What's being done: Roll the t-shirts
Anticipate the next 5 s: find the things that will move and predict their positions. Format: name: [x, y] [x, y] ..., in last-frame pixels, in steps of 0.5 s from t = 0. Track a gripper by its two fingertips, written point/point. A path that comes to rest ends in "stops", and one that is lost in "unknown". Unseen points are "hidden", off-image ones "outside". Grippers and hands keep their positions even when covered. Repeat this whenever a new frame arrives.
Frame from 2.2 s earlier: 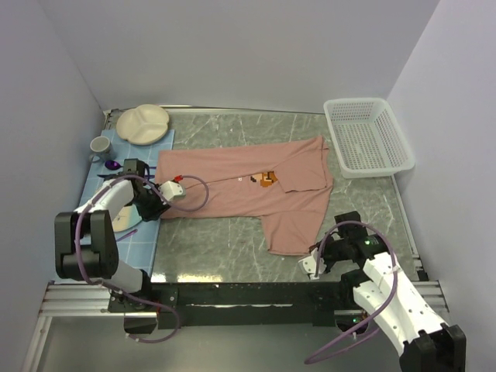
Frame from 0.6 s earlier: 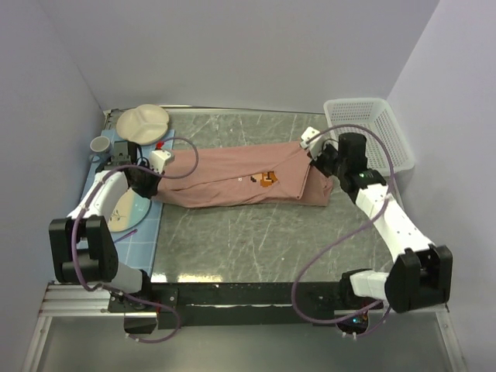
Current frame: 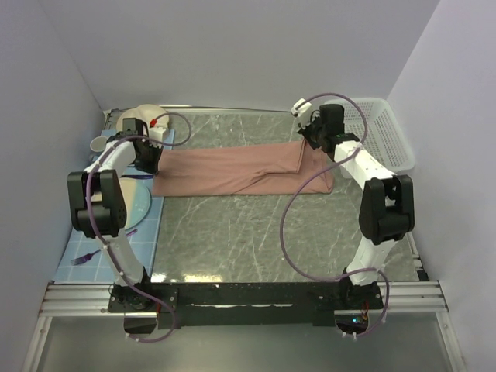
robot's left gripper: [157, 173]/[157, 173] [154, 179]/[154, 179] [145, 163]/[153, 164] [170, 180]/[170, 180] [171, 187]/[171, 187] [171, 187]/[171, 187] [171, 187]/[171, 187] [168, 179]/[171, 180] [158, 179]/[162, 186] [167, 188]/[169, 195] [165, 194]/[166, 197]
robot's right gripper: [309, 136]/[309, 136] [305, 130]/[305, 130] [300, 133]/[312, 124] [294, 166]/[296, 163] [290, 175]/[294, 167] [287, 165]/[287, 165] [280, 146]/[280, 146] [273, 138]/[280, 129] [282, 155]/[292, 149] [287, 159]/[298, 153] [288, 162]/[298, 156]

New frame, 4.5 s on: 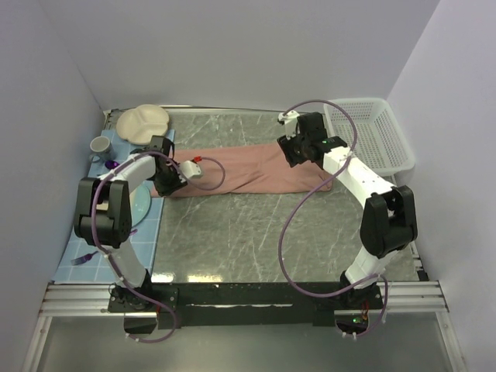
pink t-shirt: [243, 170] [243, 170] [246, 173] [244, 178] [244, 182] [245, 190] [246, 194] [244, 192] [244, 192] [248, 198] [252, 201]
robot's left gripper: [167, 188]/[169, 195] [165, 194]/[166, 197] [178, 208]/[178, 208] [179, 225]/[179, 225] [179, 226]/[179, 226] [205, 247]/[205, 248] [224, 258]/[224, 261] [228, 225]/[228, 229] [217, 249]/[217, 249] [223, 251]/[223, 251] [246, 259]/[246, 259]
robot's right gripper: [287, 159]/[298, 153] [288, 162]/[298, 156] [292, 170]/[293, 169] [289, 170]/[289, 170] [284, 163]/[284, 163] [281, 153]/[281, 153] [274, 145]/[274, 145] [279, 126]/[288, 120] [285, 153]/[285, 153] [282, 148]/[282, 148] [263, 141]/[263, 141]

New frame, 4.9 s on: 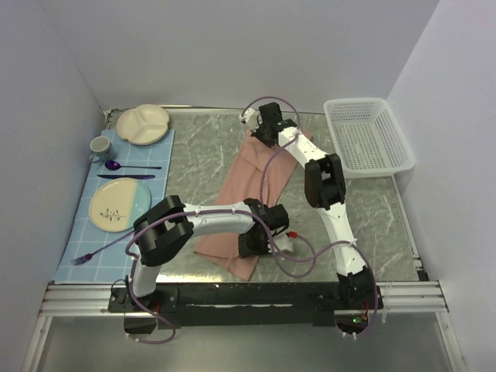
pink t-shirt: [252, 202] [251, 199] [250, 197] [250, 196] [250, 196] [245, 196] [238, 197] stops
robot's left gripper: [244, 258]/[244, 258] [247, 229]/[248, 235] [234, 143]/[242, 146] [235, 154]/[246, 153] [245, 156]/[245, 156] [228, 158]/[228, 158] [206, 157]/[215, 154] [185, 184]/[197, 179] [196, 245]/[205, 240] [199, 266]/[210, 260] [204, 265]/[206, 263]
robot's right gripper: [267, 141]/[267, 141] [267, 129]/[282, 121] [276, 147]/[292, 144] [293, 150]/[310, 150] [290, 161]/[307, 161] [283, 150]/[299, 151] [278, 153]/[293, 153] [283, 178]/[298, 179] [270, 262]/[282, 266] [262, 272]/[273, 276] [255, 278]/[262, 281]

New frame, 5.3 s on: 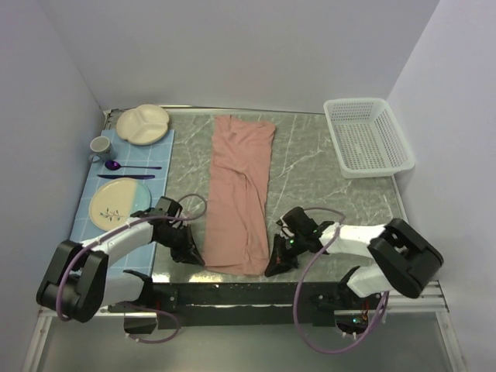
pink t-shirt: [239, 195] [239, 187] [239, 181] [239, 181] [239, 181] [239, 181] [239, 181] [239, 181] [240, 181] [240, 176] [240, 172]
robot's left gripper: [203, 263]/[203, 263] [203, 245]/[203, 245] [202, 227]/[202, 227] [196, 226]/[203, 221] [193, 235]/[202, 227] [198, 238]/[204, 232] [199, 246]/[207, 239] [204, 240]/[204, 240] [204, 234]/[204, 234] [207, 221]/[207, 221] [209, 208]/[209, 208]
robot's right gripper: [265, 274]/[265, 274] [265, 256]/[265, 256] [263, 235]/[263, 235] [263, 229]/[268, 231] [266, 234]/[275, 237] [261, 242]/[269, 248] [258, 246]/[265, 252] [260, 245]/[260, 245] [267, 241]/[267, 241] [266, 237]/[266, 237] [265, 212]/[265, 212]

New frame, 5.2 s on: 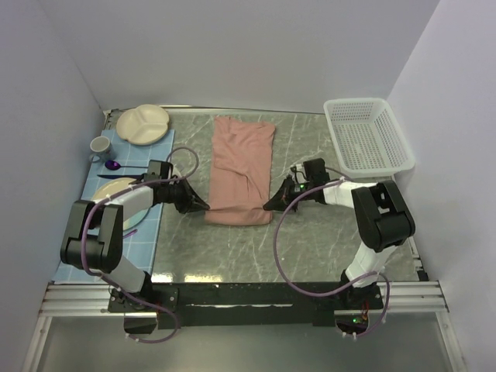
pink t-shirt: [240, 171] [239, 178] [239, 183] [239, 183] [239, 183] [239, 183] [239, 183] [241, 184] [242, 185] [243, 184] [243, 179]
robot's left gripper: [208, 207]/[208, 207] [205, 222]/[205, 222] [195, 247]/[206, 237] [188, 207]/[204, 201] [178, 195]/[197, 203] [178, 191]/[196, 200] [174, 183]/[191, 195] [185, 201]/[190, 226] [213, 232]/[210, 258] [219, 240]/[218, 255] [216, 229]/[216, 229]
robot's right gripper: [264, 207]/[264, 207] [268, 228]/[268, 228] [268, 239]/[276, 246] [264, 226]/[270, 210] [262, 248]/[260, 228] [262, 252]/[257, 234] [256, 246]/[251, 234] [260, 240]/[260, 240] [263, 243]/[263, 243] [263, 243]/[263, 243] [262, 238]/[262, 238]

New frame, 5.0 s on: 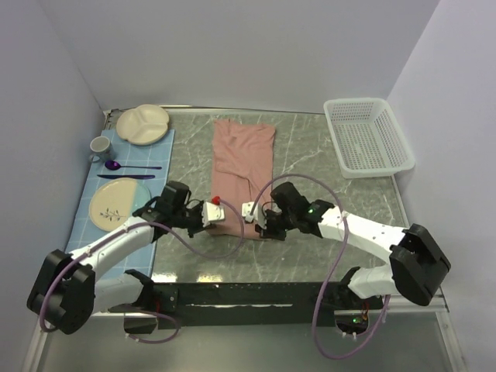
robot's left gripper: [215, 226]/[215, 226] [216, 222]/[216, 223] [216, 213]/[216, 213] [216, 213]/[216, 213] [216, 212]/[216, 213] [216, 213]/[216, 213] [216, 213]/[216, 213] [216, 212]/[216, 213] [200, 190]/[208, 206] [206, 216]/[210, 235] [216, 218]/[217, 228]
robot's right gripper: [261, 236]/[261, 236] [264, 234]/[264, 234] [262, 220]/[262, 220] [266, 215]/[269, 210] [272, 222]/[273, 206] [260, 231]/[257, 216] [260, 232]/[256, 219] [259, 226]/[257, 218] [259, 221]/[259, 219] stops

